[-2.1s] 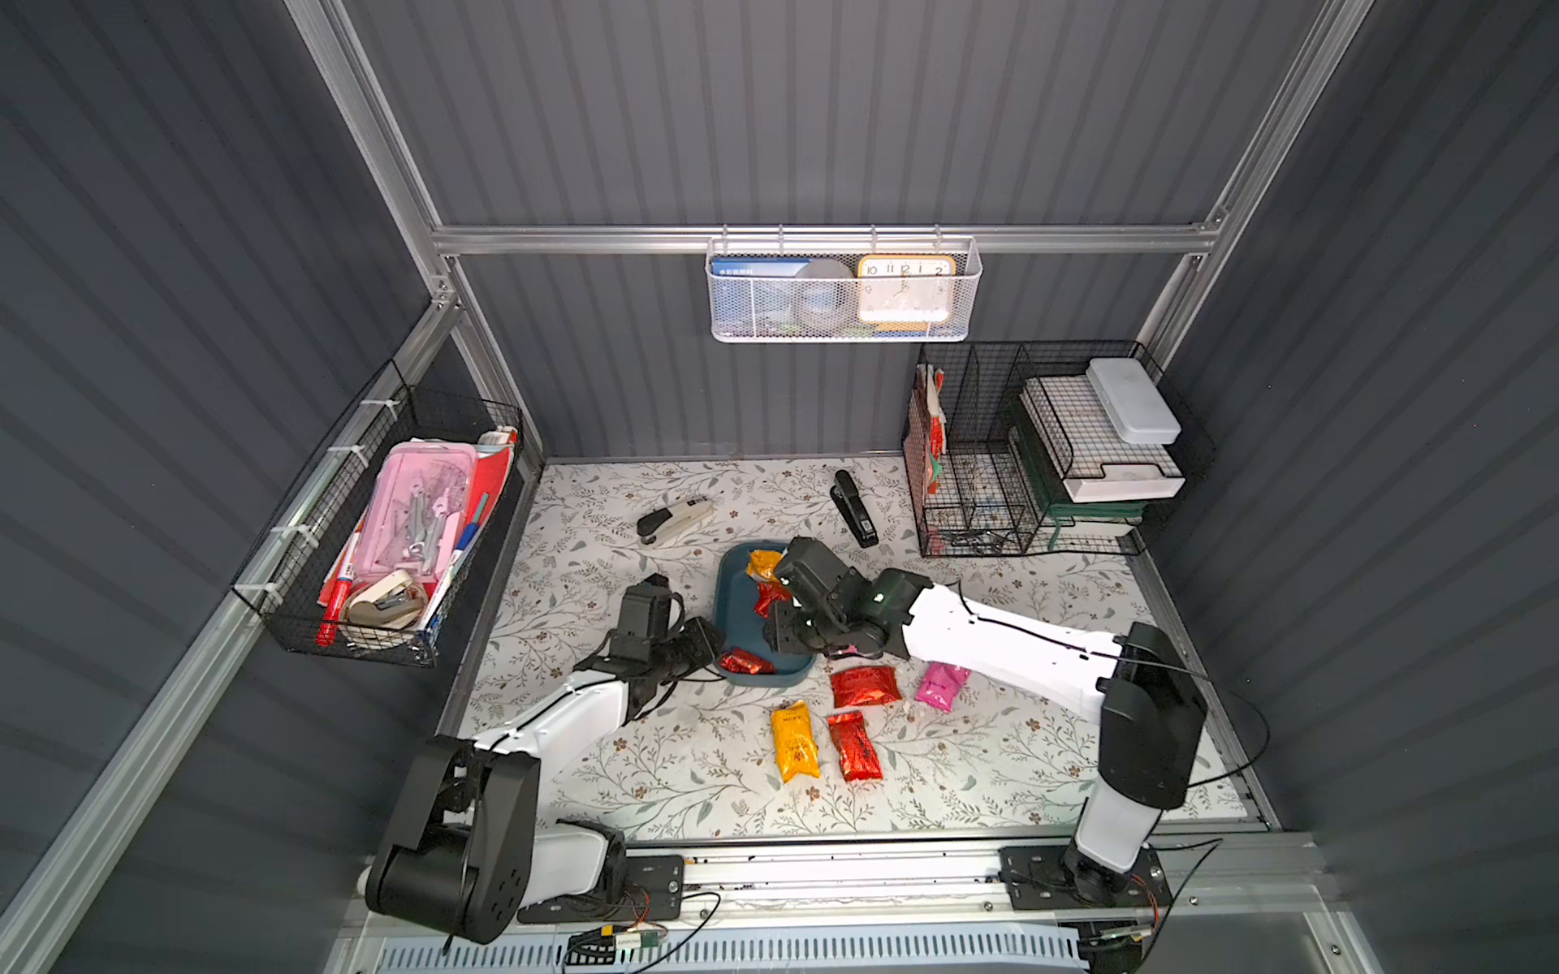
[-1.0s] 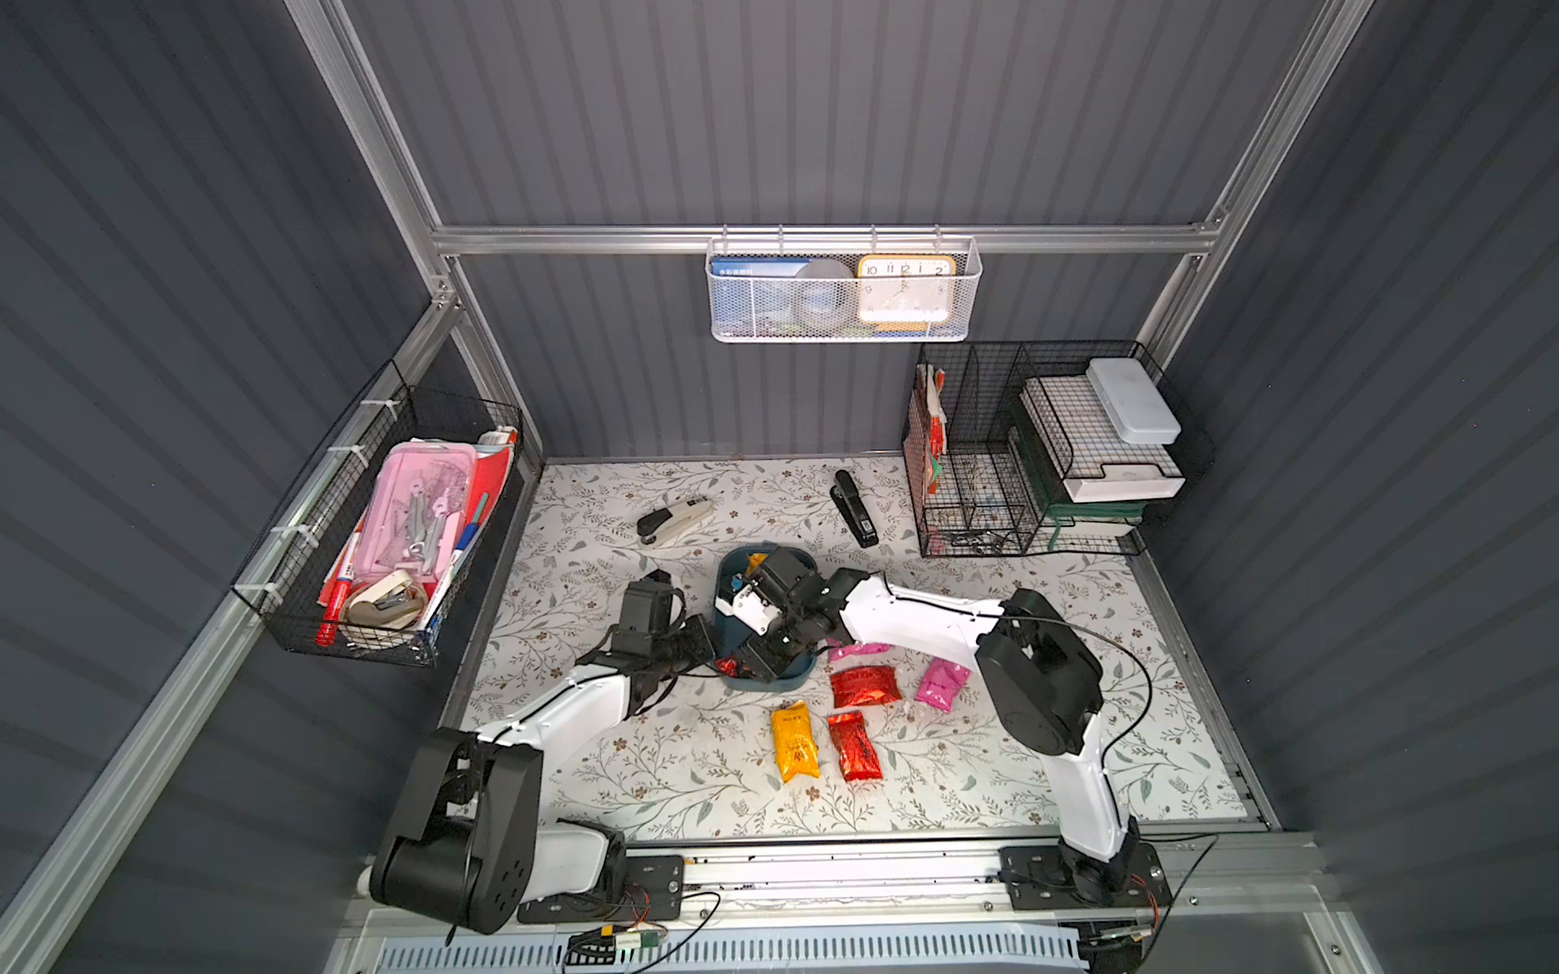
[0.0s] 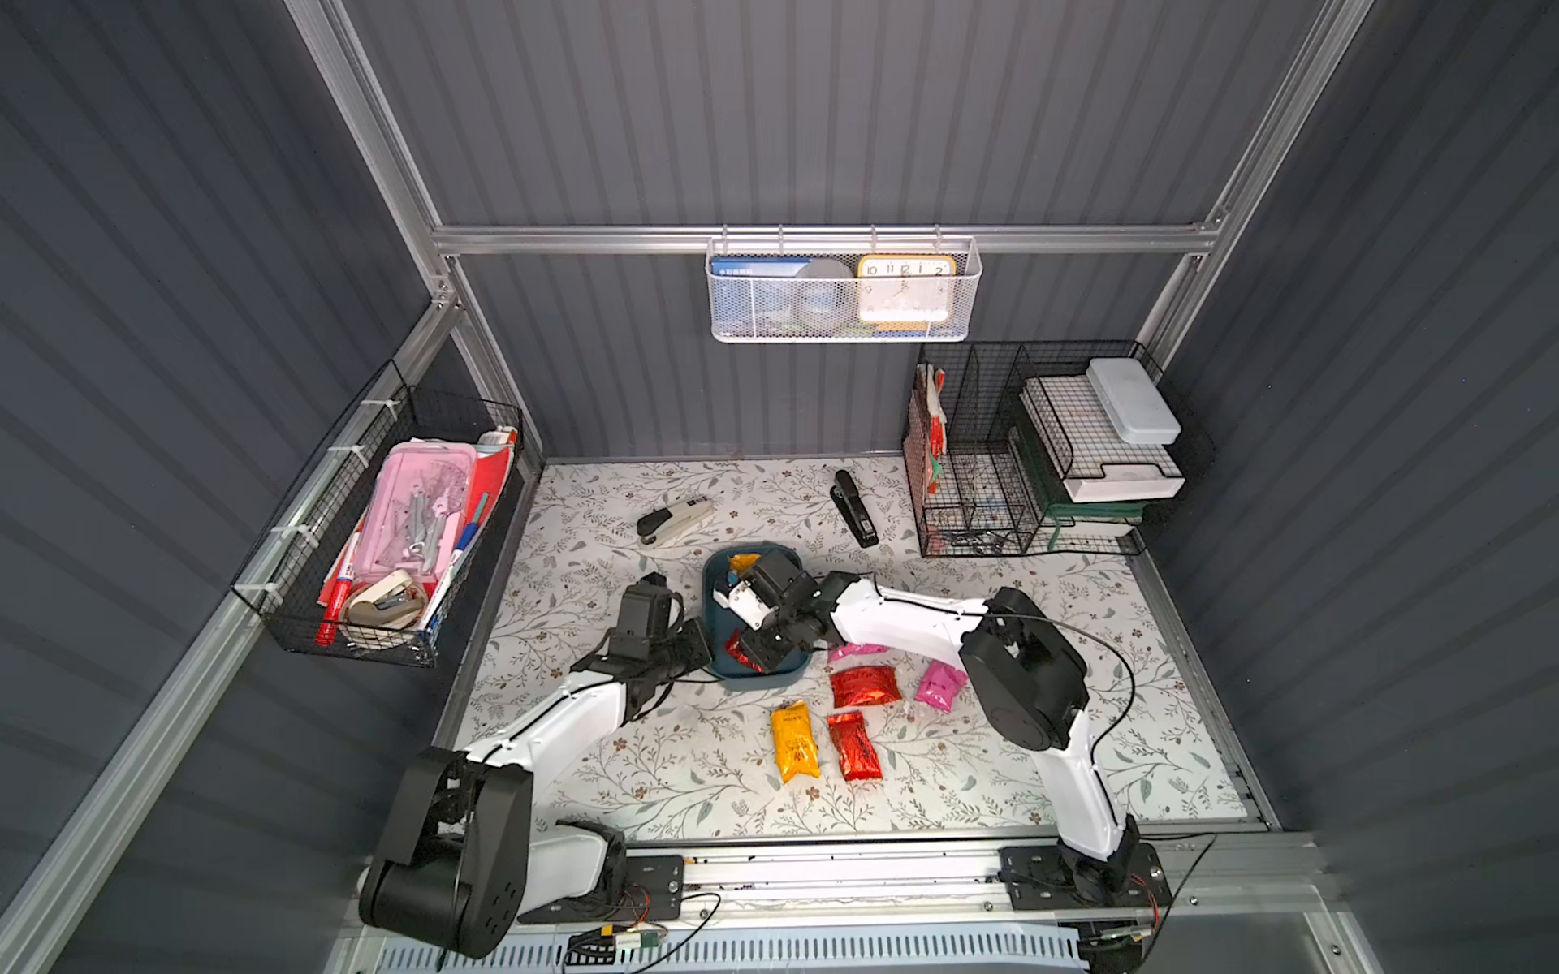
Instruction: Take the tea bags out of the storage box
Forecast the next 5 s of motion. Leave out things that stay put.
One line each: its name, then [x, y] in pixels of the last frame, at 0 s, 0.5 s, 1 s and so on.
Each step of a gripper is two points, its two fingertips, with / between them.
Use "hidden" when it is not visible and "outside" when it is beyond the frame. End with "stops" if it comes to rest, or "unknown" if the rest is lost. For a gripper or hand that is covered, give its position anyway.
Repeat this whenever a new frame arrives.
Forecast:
red tea bag: [743, 650] [749, 632] [797, 657] [870, 717] [899, 742] stops
robot's right gripper: [743, 653]/[748, 647] [738, 619]/[743, 615] [797, 660]/[801, 657] [884, 736]/[888, 735] [902, 741]/[909, 739] [888, 735]/[910, 729] [807, 649]/[834, 640] [757, 613]/[786, 598] stops

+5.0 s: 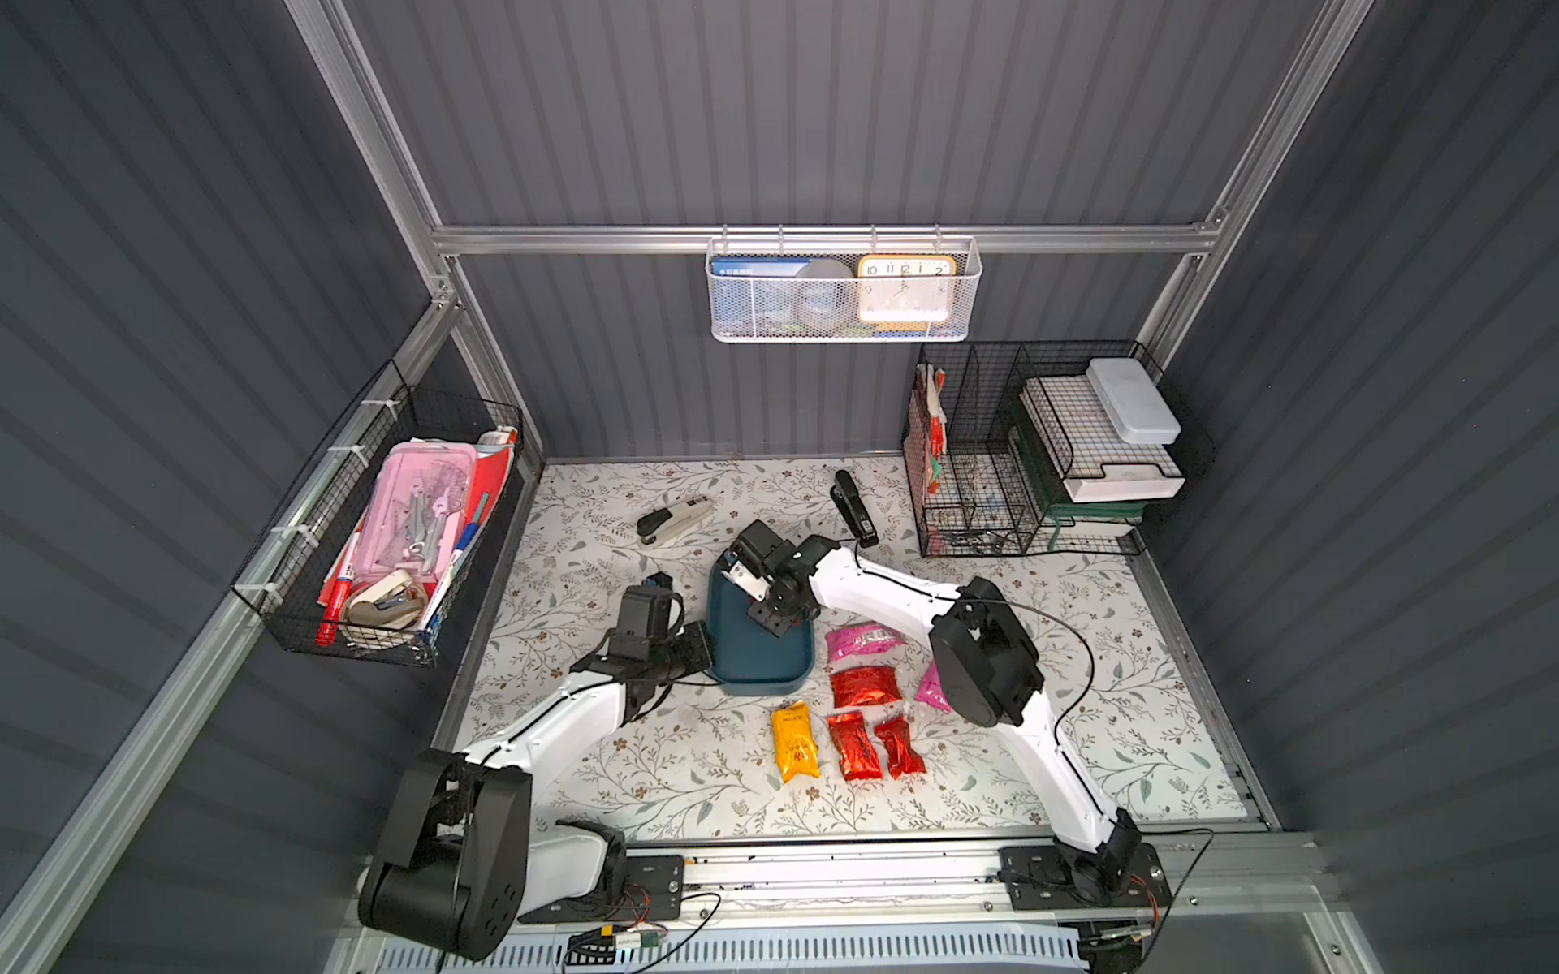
red tea bag: hidden hidden [777, 599] [867, 665] hidden hidden hidden [938, 748] stops
robot's right gripper: [766, 621]/[777, 605] [765, 614]/[768, 610] [781, 609]/[784, 606] [873, 675]/[876, 674] [944, 741]/[947, 741] [932, 746]/[950, 742] [884, 681]/[909, 674] [789, 605]/[814, 591] [767, 587]/[789, 569] [773, 586]/[795, 567] [759, 592]/[784, 569]

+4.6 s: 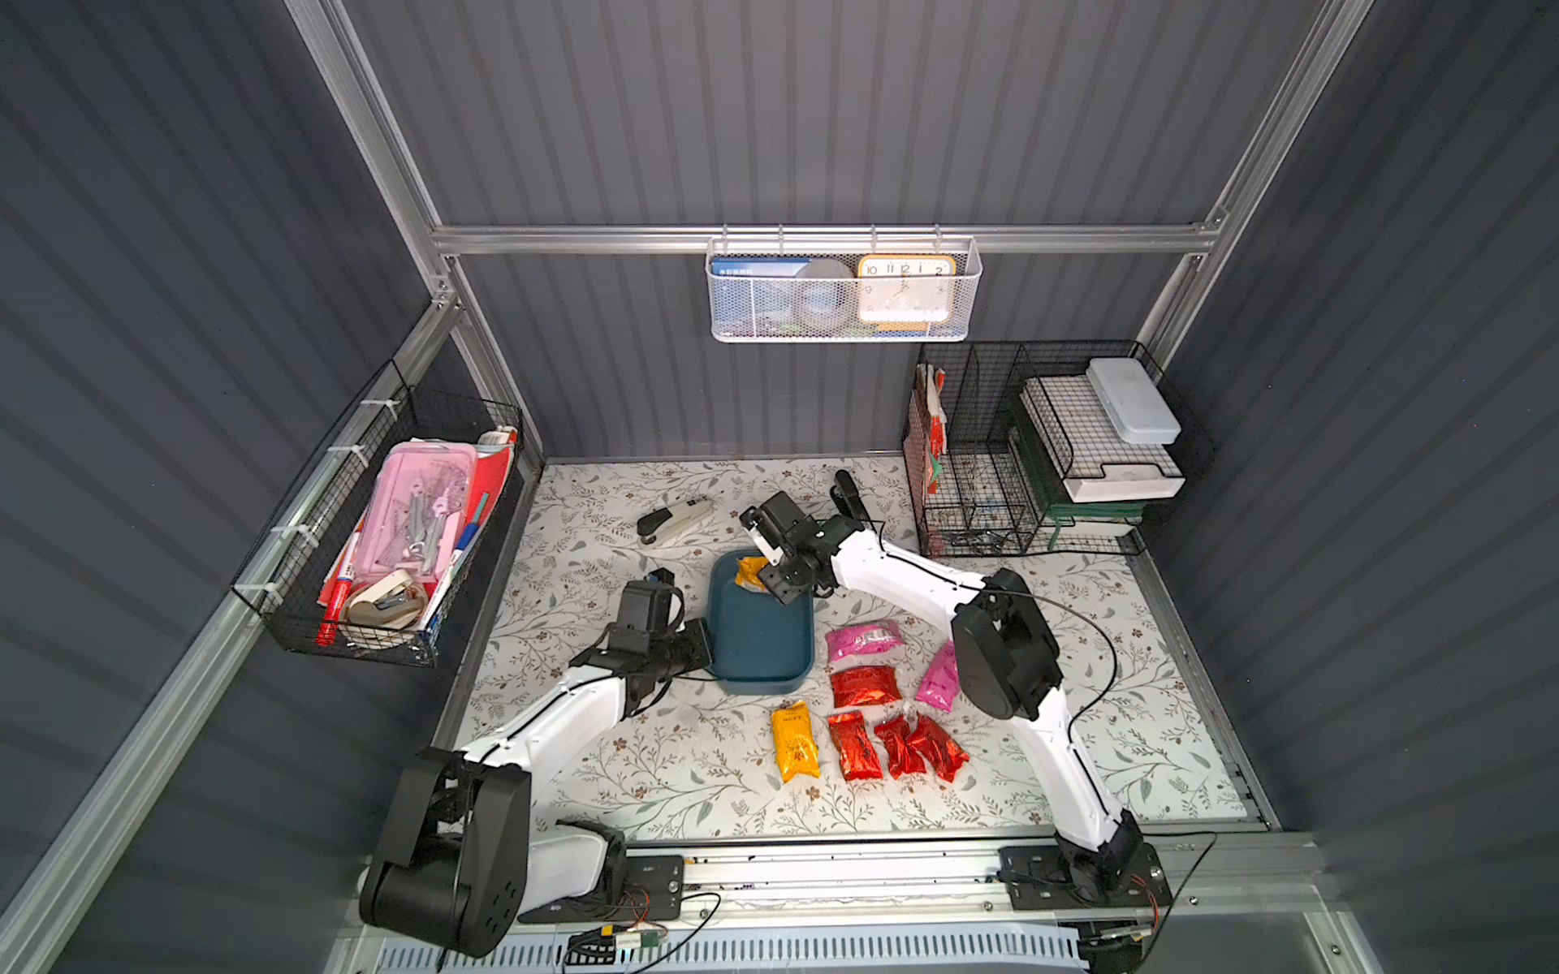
yellow tea bag: [765, 575] [760, 590] [758, 597] [758, 602] [752, 590] [782, 581] [861, 614] [910, 627] [920, 640] stops
robot's left gripper: [709, 641]/[713, 640] [710, 641]/[713, 640] [710, 641]/[713, 640] [710, 641]/[714, 640] [710, 641]/[714, 640] [710, 641]/[713, 639] [709, 639]/[713, 638] [708, 638]/[711, 637] [701, 641]/[718, 634] [685, 631]/[711, 621] [621, 630]/[666, 600]
robot's right gripper: [772, 585]/[794, 565] [754, 599]/[778, 575] [746, 603]/[773, 578] [746, 619]/[771, 593] [750, 605]/[762, 591] [766, 578]/[778, 568] [860, 629]/[874, 622] [914, 630]/[931, 628] [901, 640]/[932, 638] [926, 602]/[968, 602] [1032, 595]/[1080, 610]

